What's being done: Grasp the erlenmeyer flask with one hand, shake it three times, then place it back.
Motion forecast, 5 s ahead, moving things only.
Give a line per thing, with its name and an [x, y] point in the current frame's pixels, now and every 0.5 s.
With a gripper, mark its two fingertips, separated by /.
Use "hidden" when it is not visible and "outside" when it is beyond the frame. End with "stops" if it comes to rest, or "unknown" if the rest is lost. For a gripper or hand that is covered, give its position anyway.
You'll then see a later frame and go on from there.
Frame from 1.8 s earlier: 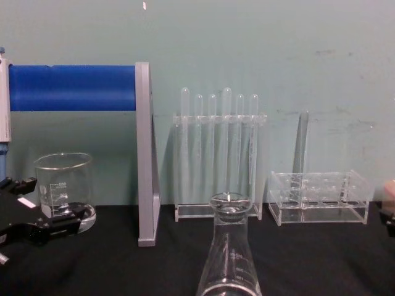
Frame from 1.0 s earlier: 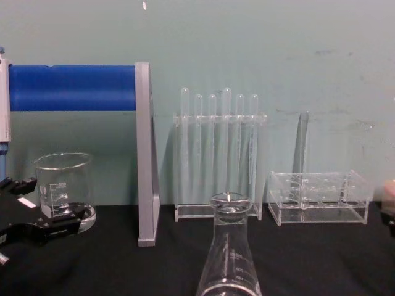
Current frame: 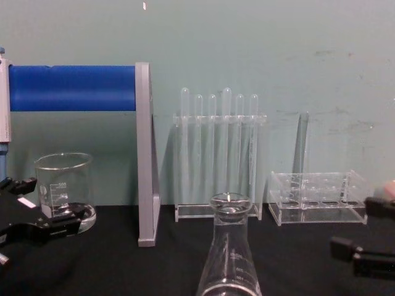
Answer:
right gripper: [333, 247]/[367, 206] [288, 263]/[317, 225] [261, 257]/[290, 223] [238, 252]/[267, 216] [225, 250]/[256, 216] [211, 248]/[244, 215] [202, 245]/[237, 214] [200, 244]/[236, 213] [200, 243]/[236, 214] [203, 240]/[231, 217] [207, 236]/[225, 222]

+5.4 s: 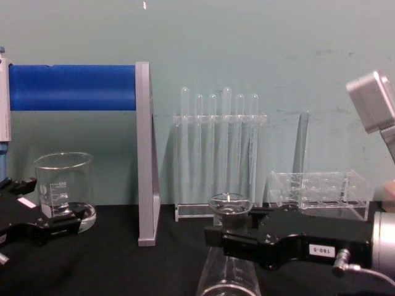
glass erlenmeyer flask: [229, 270] [226, 247] [250, 173] [309, 157] [307, 154] [303, 154] [316, 152] [330, 150] [361, 151] [310, 153] [216, 163]
right gripper: [207, 236]/[225, 222] [206, 212]/[226, 199] [233, 128]/[258, 121] [291, 112]/[319, 107] [290, 110]/[319, 105] [286, 110]/[314, 105] [298, 108]/[328, 103] [311, 106]/[341, 102] [344, 105]/[375, 101] [294, 107]/[323, 103] [194, 117]/[223, 110]

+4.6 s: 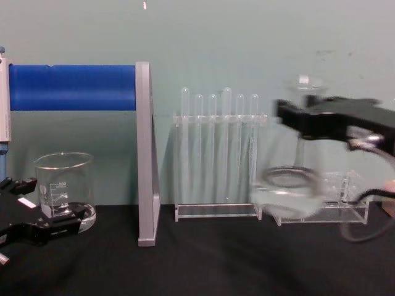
glass erlenmeyer flask: [294, 154] [197, 166] [270, 158] [343, 151] [319, 155] [231, 166] [220, 165] [308, 160] [315, 161] [285, 165] [222, 171]
right gripper: [278, 108]/[307, 103] [173, 120]/[202, 112] [250, 112]/[280, 106] [326, 105]/[358, 101] [301, 110]/[332, 105] [210, 122]/[238, 115] [199, 122]/[227, 115] [289, 116]/[318, 111] [297, 117]/[326, 113] [266, 122]/[294, 116] [200, 129]/[227, 121]

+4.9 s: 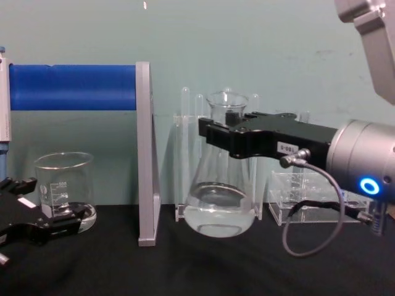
glass erlenmeyer flask: [223, 170] [220, 179] [218, 189] [219, 213] [212, 236] [210, 245] [209, 252] [211, 257] [213, 263] stops
right gripper: [201, 127]/[227, 120] [198, 137]/[224, 128] [196, 146]/[221, 137] [196, 171]/[220, 160] [190, 195]/[211, 184] [188, 205]/[209, 193] [186, 213]/[207, 201] [188, 220]/[208, 207] [190, 226]/[210, 213] [191, 229]/[211, 216] [191, 230]/[210, 217]

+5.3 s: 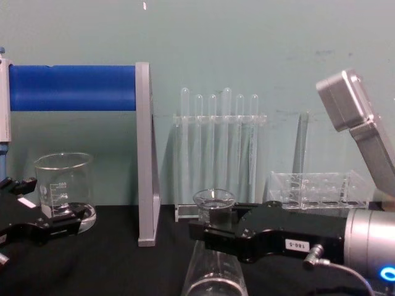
right gripper: [191, 230]/[210, 217] [191, 231]/[211, 217] [187, 235]/[215, 215] [183, 240]/[221, 212] [195, 248]/[233, 217] [207, 255]/[244, 221] [252, 243]/[293, 214] [322, 192]/[371, 181] [336, 202]/[391, 194] [323, 231]/[376, 219] [322, 231]/[375, 220]

